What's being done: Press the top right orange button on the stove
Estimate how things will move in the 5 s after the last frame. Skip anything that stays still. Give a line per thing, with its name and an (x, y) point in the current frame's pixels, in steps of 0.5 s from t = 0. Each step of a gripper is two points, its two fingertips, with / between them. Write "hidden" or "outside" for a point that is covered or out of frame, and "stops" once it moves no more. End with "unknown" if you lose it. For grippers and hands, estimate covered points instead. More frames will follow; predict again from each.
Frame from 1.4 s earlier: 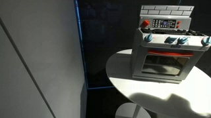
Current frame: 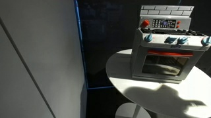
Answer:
black robot gripper: outside outside outside outside outside outside (202, 24)/(210, 23) (195, 23)/(210, 23) (188, 23)/(205, 22) (185, 23)/(202, 22) (183, 23)/(200, 23)

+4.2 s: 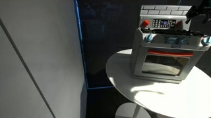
black robot gripper: (186, 23)/(203, 22) (184, 23)/(201, 23) (182, 23)/(199, 23) (180, 23)/(197, 23) (180, 22)/(197, 22) (180, 22)/(197, 22) (179, 23)/(196, 23) (179, 23)/(195, 23) (179, 23)/(195, 23) (181, 22)/(197, 22) outside

